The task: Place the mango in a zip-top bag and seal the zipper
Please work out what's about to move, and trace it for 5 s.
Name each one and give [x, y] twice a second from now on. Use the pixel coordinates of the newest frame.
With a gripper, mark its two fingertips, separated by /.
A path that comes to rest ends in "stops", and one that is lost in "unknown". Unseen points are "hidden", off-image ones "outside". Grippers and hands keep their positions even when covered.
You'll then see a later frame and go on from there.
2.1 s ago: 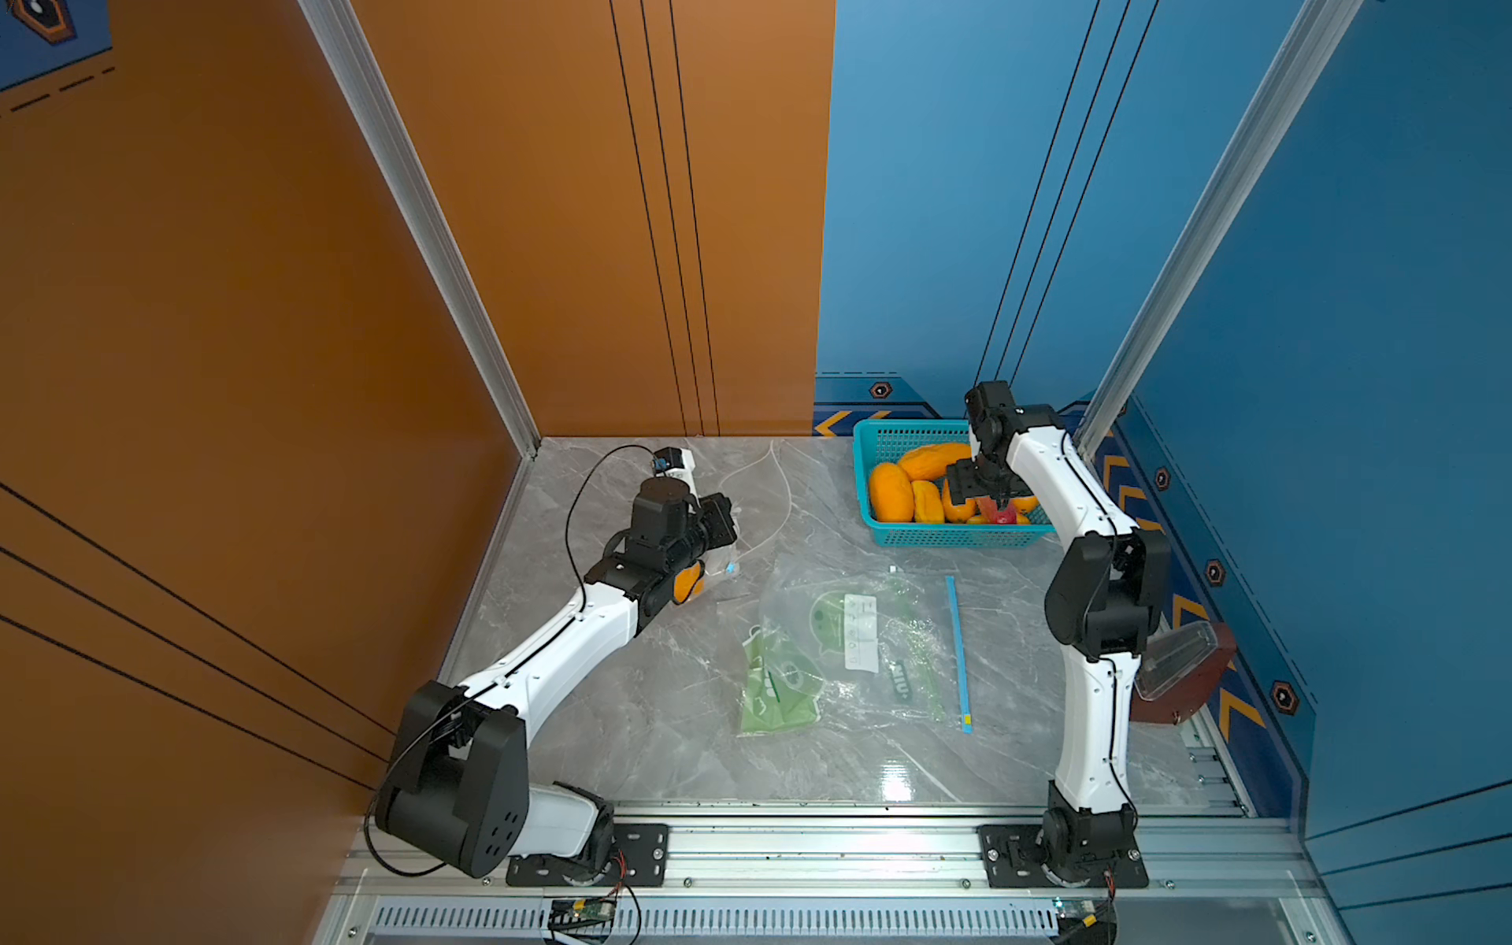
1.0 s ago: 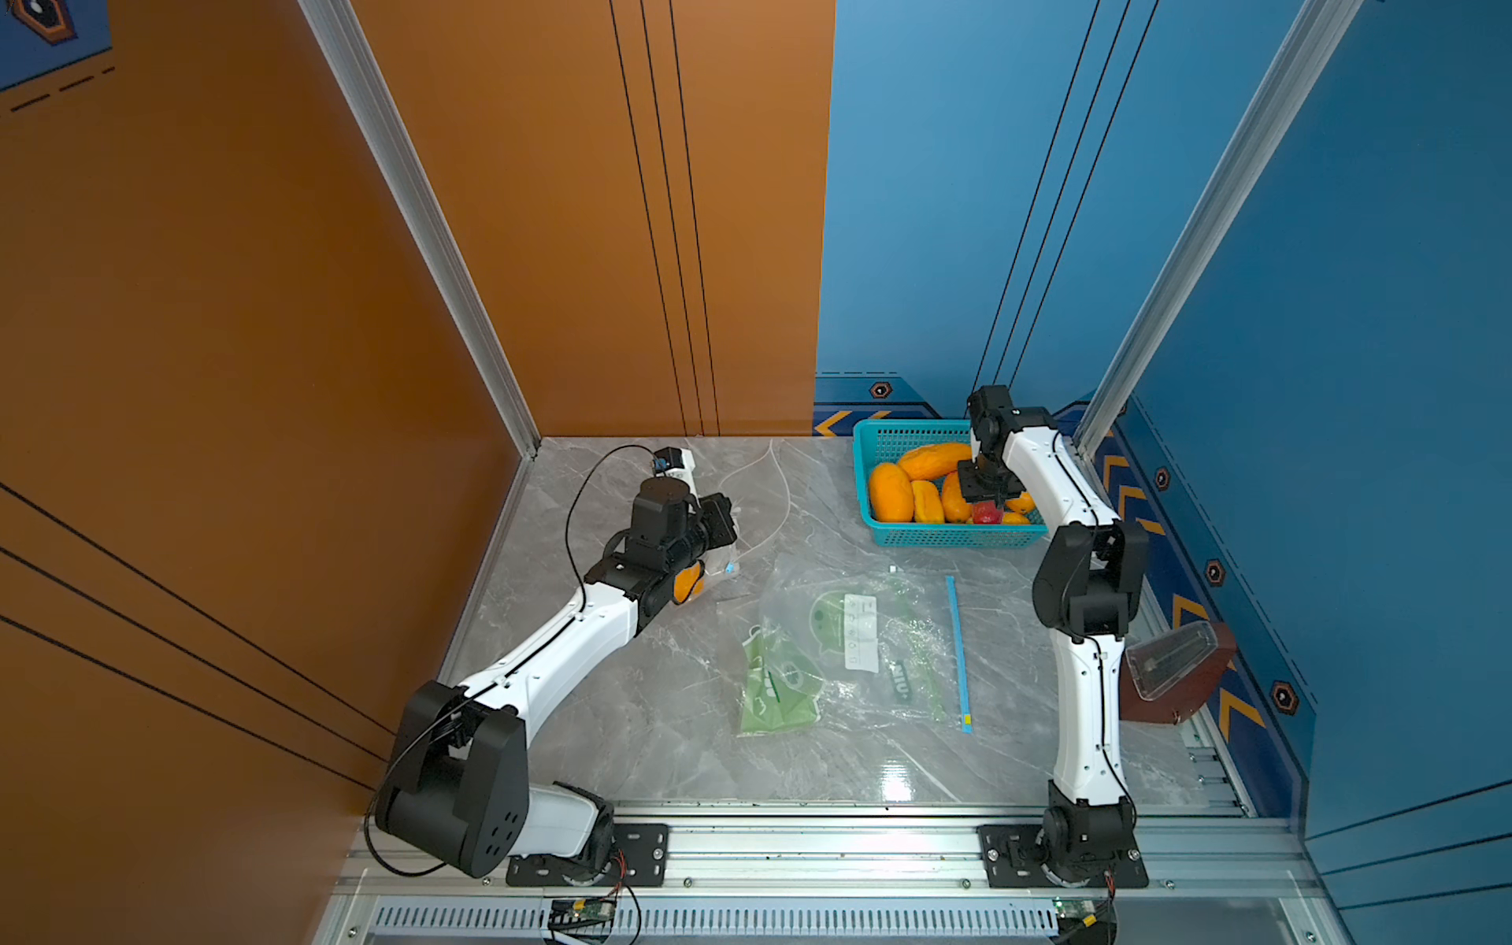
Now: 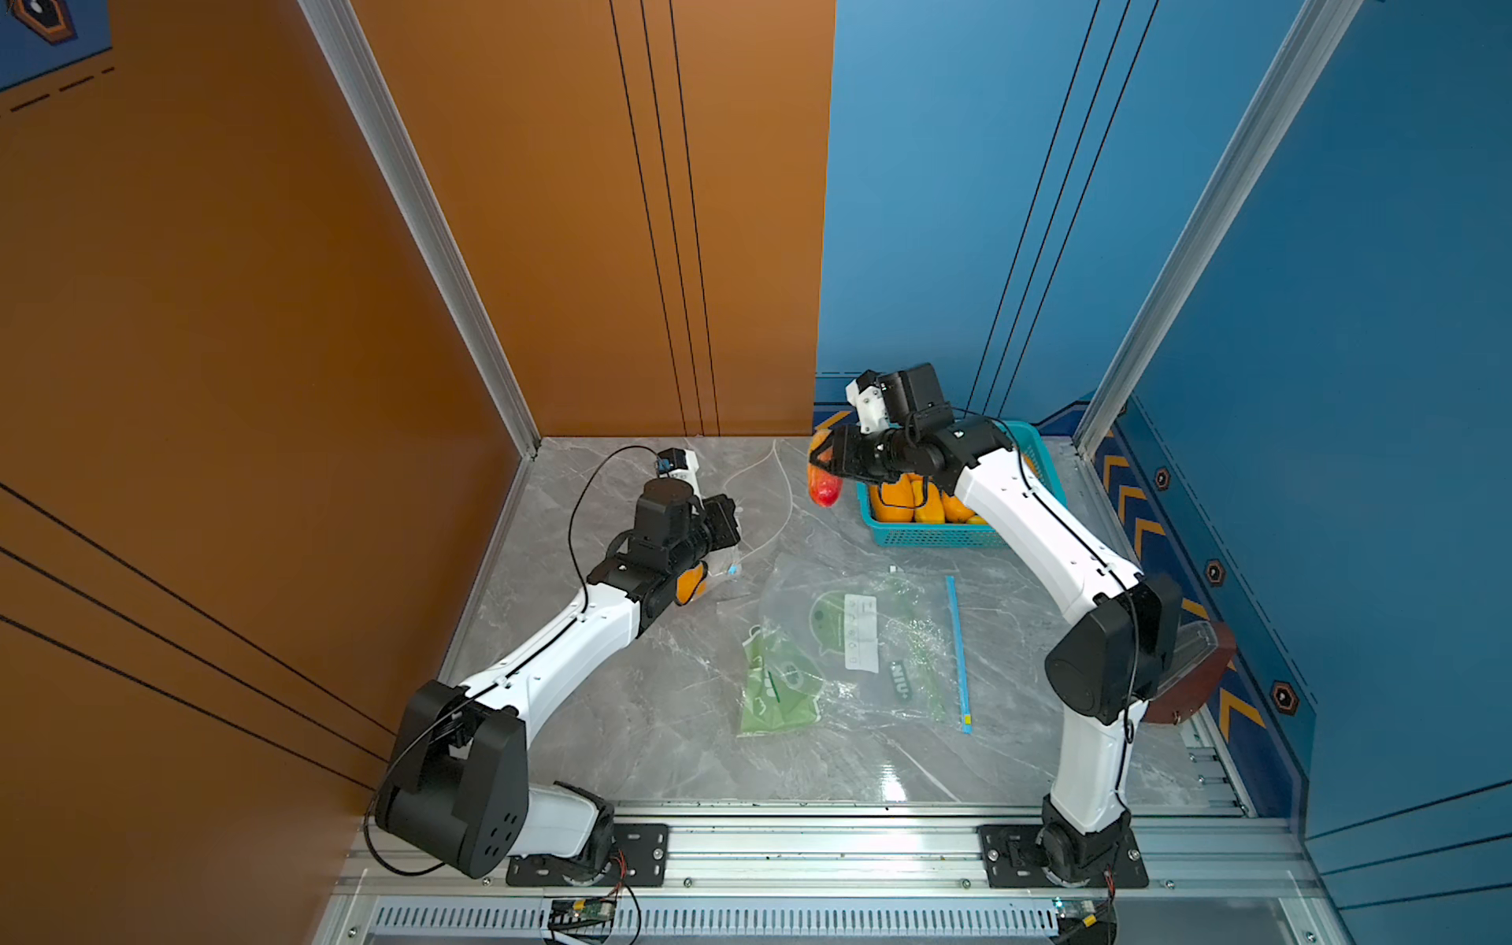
red-orange mango: [824, 465] [761, 503] [754, 529] [721, 565] stops
yellow mango: [926, 503] hidden [926, 503] [926, 503] [926, 503] [926, 503] [926, 503] [927, 503] [917, 503] [859, 501] [801, 499]
robot's right gripper: [814, 457]/[835, 462] [749, 490]/[769, 497] [743, 494]/[775, 504] [789, 447]/[830, 456] [906, 461]/[945, 467] [920, 501]/[955, 501] [921, 512]/[948, 510] [918, 513]/[948, 512] [924, 508]/[946, 507] [936, 455]/[960, 458] [819, 494]/[840, 498]

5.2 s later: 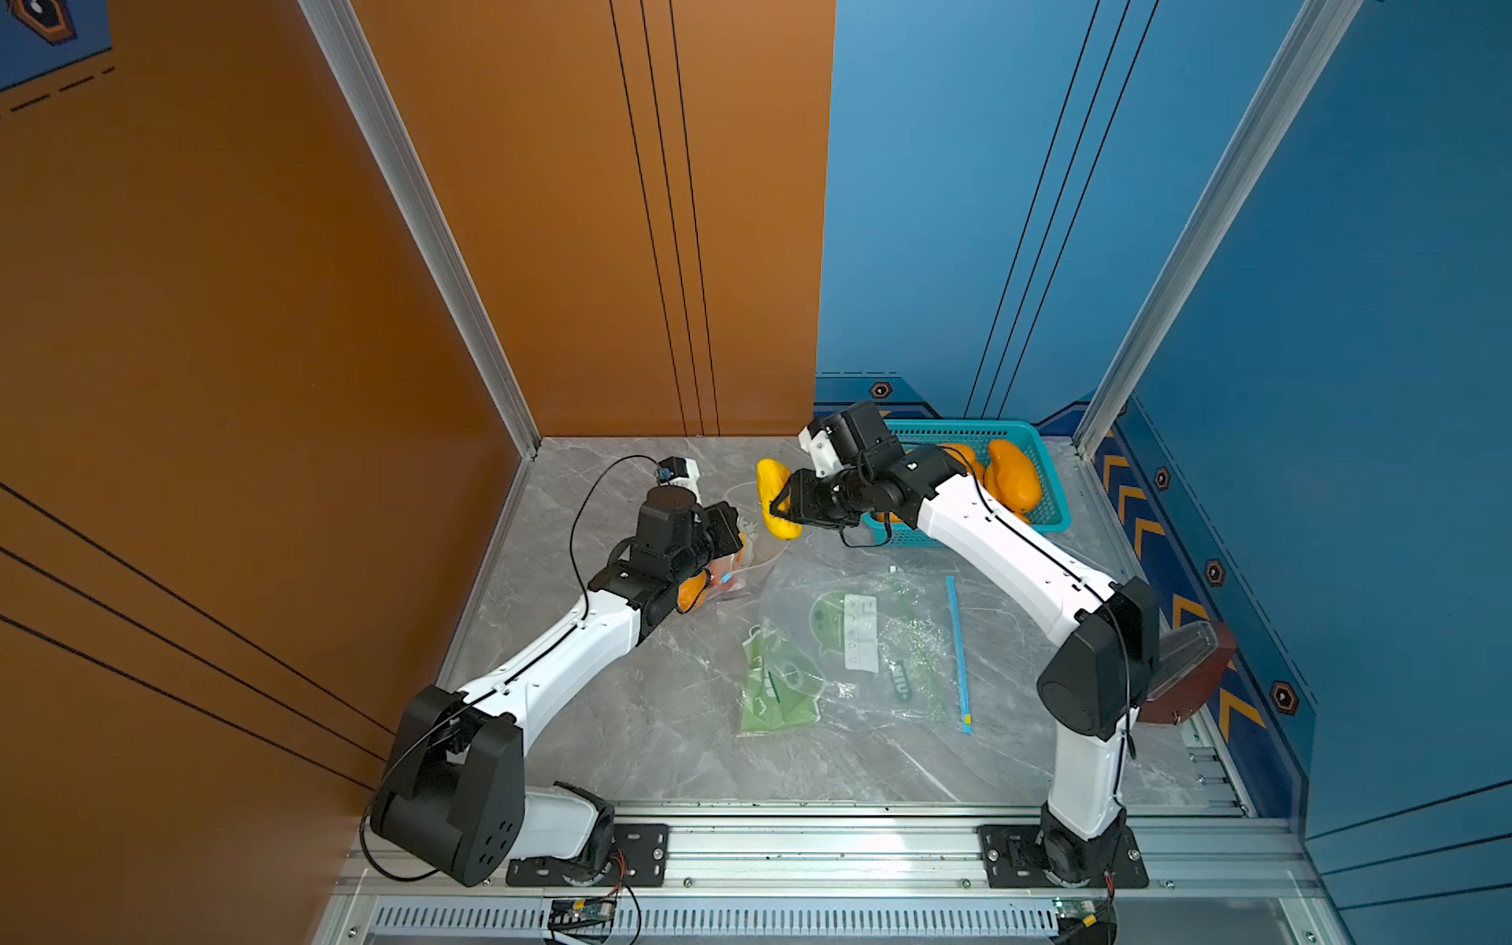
red-orange mango: [721, 565] [721, 567] [721, 570] [719, 572] [781, 545] [860, 573] [884, 612] [856, 610] [837, 611] stops
yellow mango: [777, 498] [767, 523] [757, 548] [751, 561] [810, 533] [894, 570] [898, 631] [873, 631] [856, 632] stops
orange mango: [692, 584] [691, 584] [690, 585] [688, 584] [746, 561] [819, 576] [877, 593] [848, 590] [830, 588] stops
clear zip-top bag with pale zipper: [732, 541] [732, 544] [732, 546] [731, 547] [781, 517] [871, 537] [886, 586] [855, 584] [835, 585] stops
robot's left gripper: [736, 512]/[737, 512] [736, 513]/[736, 513] [736, 513]/[737, 513] [736, 514]/[737, 514] [760, 460]/[761, 460] [873, 475]/[873, 475] [890, 536]/[890, 536] [846, 527]/[846, 527] [834, 532]/[834, 533] stops
robot's right gripper: [774, 508]/[795, 512] [754, 523]/[775, 529] [749, 531]/[774, 537] [743, 521]/[780, 526] [842, 440]/[881, 429] [944, 470]/[1003, 449] [962, 541]/[1011, 506] [933, 583]/[967, 535] [897, 608]/[917, 550] [878, 602]/[885, 576] [883, 583]/[883, 581]

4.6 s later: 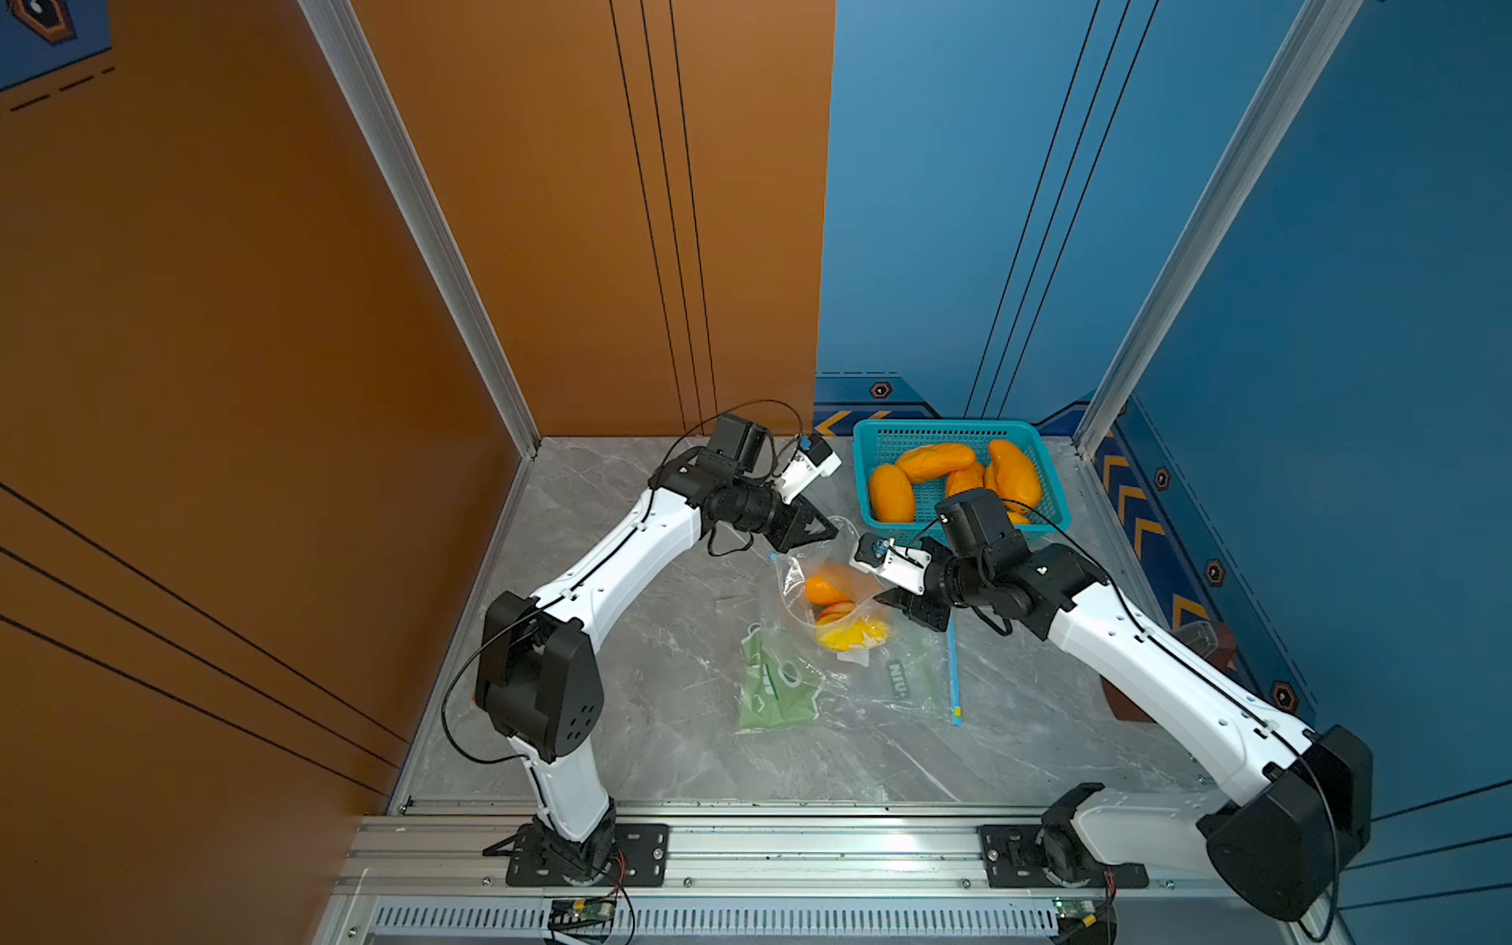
red-orange mango: [834, 612] [843, 607] [868, 605] [893, 602] [890, 602] [888, 602] [890, 604] [889, 603] [866, 576] [883, 600] [888, 609]
yellow mango: [853, 633] [858, 624] [892, 610] [926, 595] [923, 597] [921, 599] [921, 604] [919, 605] [900, 575] [918, 595] [924, 604]
clear zip-top bag with pale zipper: [834, 586] [839, 579] [864, 568] [888, 558] [887, 559] [886, 560] [892, 558] [891, 556] [879, 534] [888, 556] [891, 562]
robot's left gripper: [836, 534]/[836, 534] [819, 520]/[832, 532] [742, 502]/[765, 519] [779, 532]/[794, 566] [809, 500]/[825, 536] [844, 479]/[853, 520] [855, 481]/[858, 492] [850, 481]/[851, 484] [806, 466]/[807, 470] [818, 508]/[820, 511] [828, 499]/[829, 503]
robot's right gripper: [877, 599]/[883, 578] [888, 578]/[889, 576] [934, 537]/[935, 535] [940, 526]/[941, 524] [936, 532]/[937, 530] [936, 534]/[936, 532] [936, 534]/[937, 532] [940, 535]/[940, 533] [975, 515]/[975, 513] [981, 518]/[982, 517] [954, 520]/[988, 468]

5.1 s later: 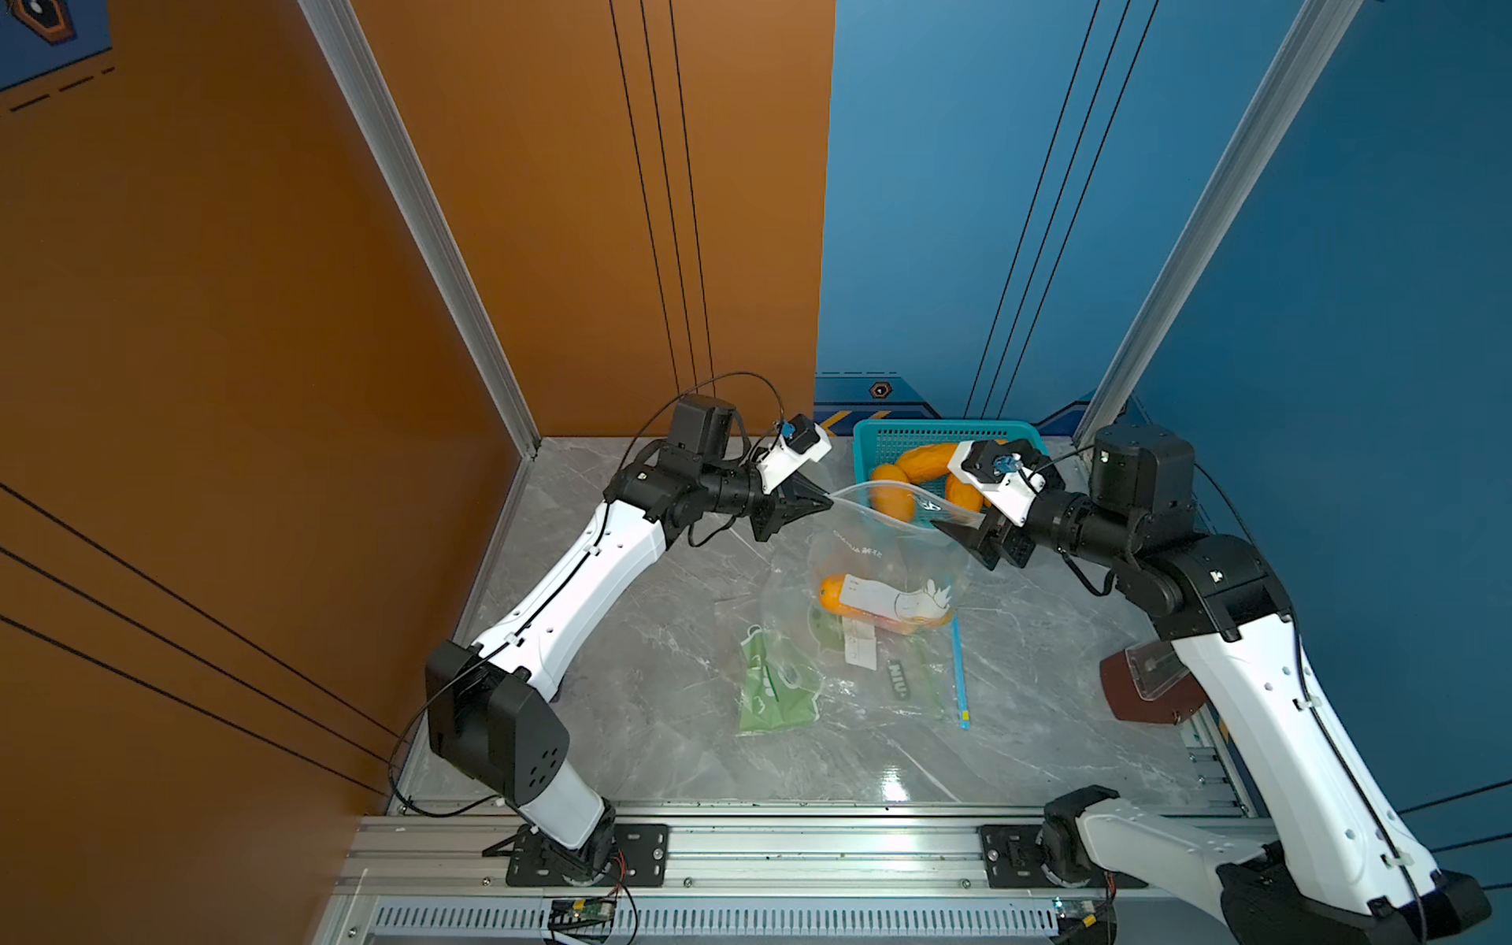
robot's left gripper: [830, 500]/[831, 504] [827, 496]/[829, 500] [823, 498]/[824, 503] [816, 493]/[819, 499] [795, 500]/[802, 525] [819, 509]/[822, 519] [820, 510]/[820, 510] stops
robot's right gripper: [934, 520]/[967, 460] [840, 522]/[859, 461] [844, 506]/[854, 473] [848, 498]/[849, 496] [850, 501]/[851, 499] [850, 501]/[851, 499] [850, 504]/[851, 498] [824, 501]/[828, 483] [810, 497]/[811, 489] [815, 494]/[815, 488] [833, 498]/[834, 492]

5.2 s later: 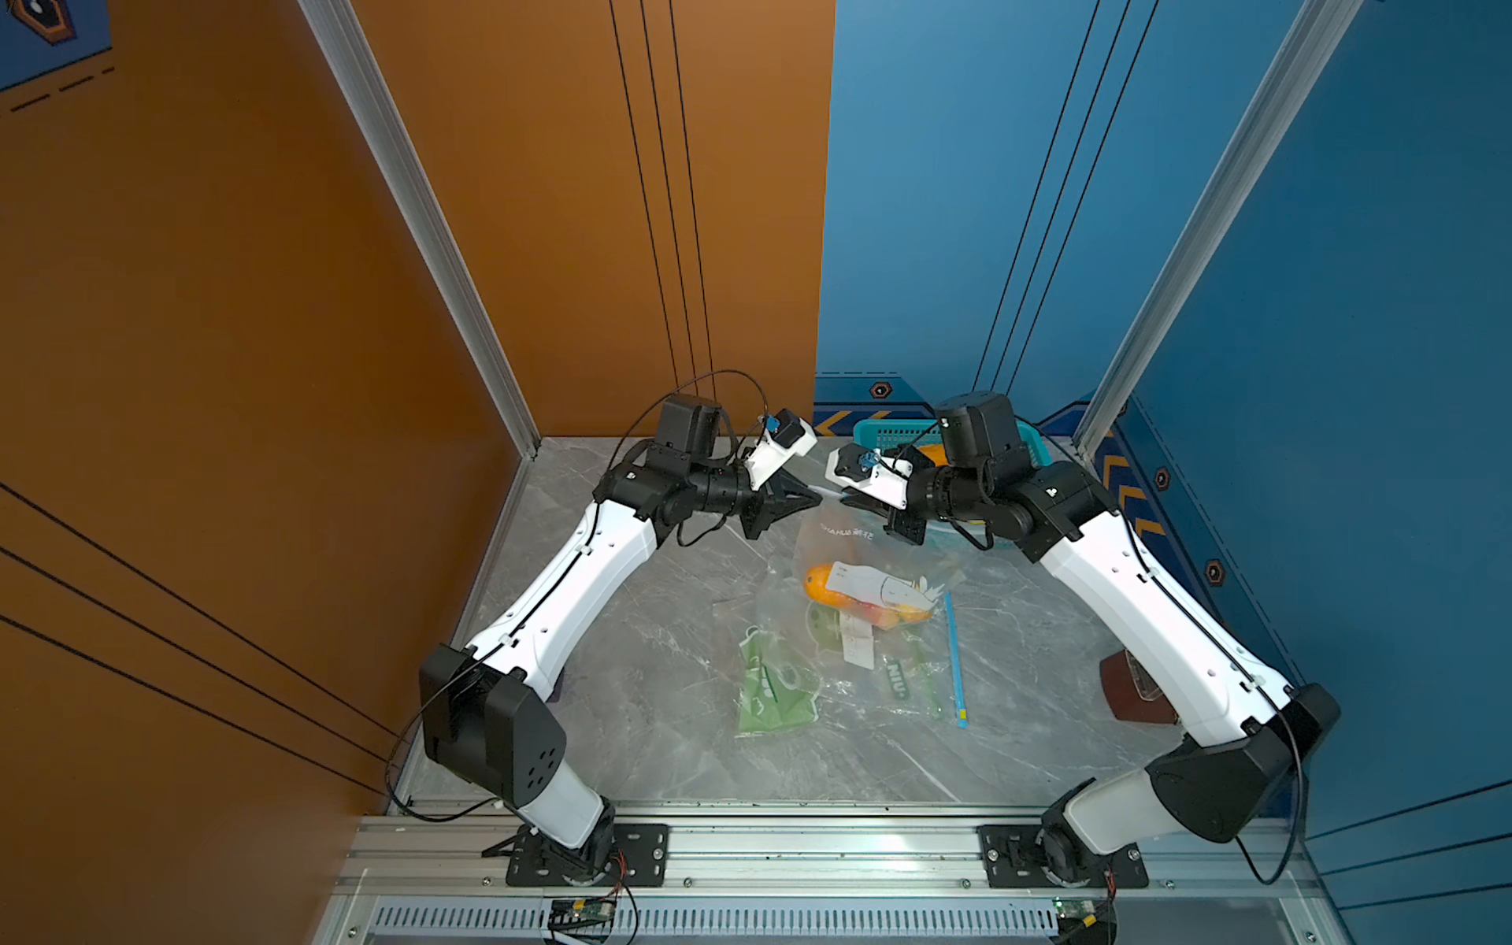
red-orange mango: [872, 602] [869, 600] [867, 599] [858, 588] [820, 554] [765, 508] [765, 517] [762, 510] [758, 494] [755, 479] [754, 475]
yellow mango: [907, 600] [905, 593] [901, 593] [891, 583] [849, 545] [789, 494] [791, 503] [788, 500] [784, 493] stops
orange mango: [834, 586] [832, 584] [828, 581] [816, 572] [778, 545] [725, 508] [728, 527] [726, 514] [724, 500] stops
clear zip-top bag with pale zipper: [872, 560] [874, 553] [871, 548] [860, 534] [816, 502] [751, 461] [735, 463] [739, 456] stops
robot's left gripper: [818, 499]/[818, 499] [805, 490]/[805, 490] [797, 485]/[798, 485] [794, 476]/[794, 476] [755, 422]/[756, 422] [690, 426]/[691, 426] [656, 430]/[657, 430] [680, 411]/[680, 411] [689, 391]/[689, 391] [713, 422]/[713, 422] [706, 449]/[729, 443]
robot's right gripper: [845, 500]/[846, 494] [918, 498]/[920, 493] [961, 502]/[964, 497] [965, 494]/[968, 489] [890, 434]/[894, 430] [811, 402]/[815, 398] [782, 384]/[787, 381] [795, 399]/[801, 396] [794, 392]/[826, 375] [827, 407]/[863, 392] [883, 448]/[925, 440]

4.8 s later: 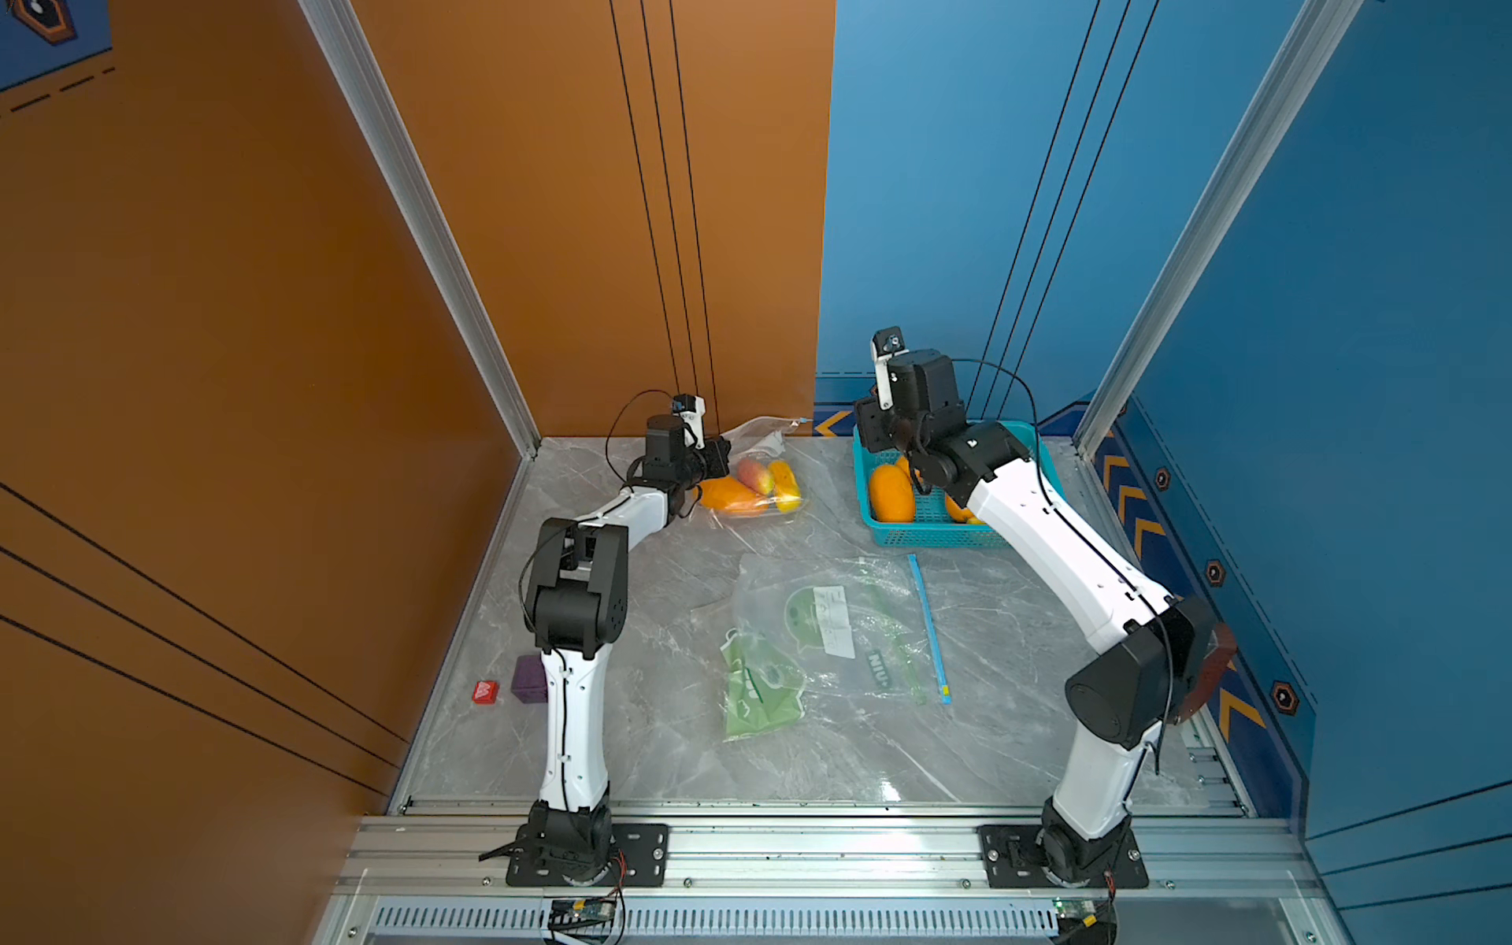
robot's left gripper: [729, 443]/[729, 443] [651, 443]/[691, 425] [668, 546]/[712, 525] [713, 615]/[758, 607] [696, 653]/[728, 645] stops
robot's right gripper: [862, 406]/[904, 395] [922, 503]/[967, 501] [968, 585]/[1004, 595] [961, 615]/[983, 624] [956, 624]/[972, 631] [923, 610]/[938, 618] [901, 617]/[913, 625] [899, 606]/[914, 614] [902, 608]/[922, 618] [896, 611]/[914, 620] [890, 613]/[906, 622]

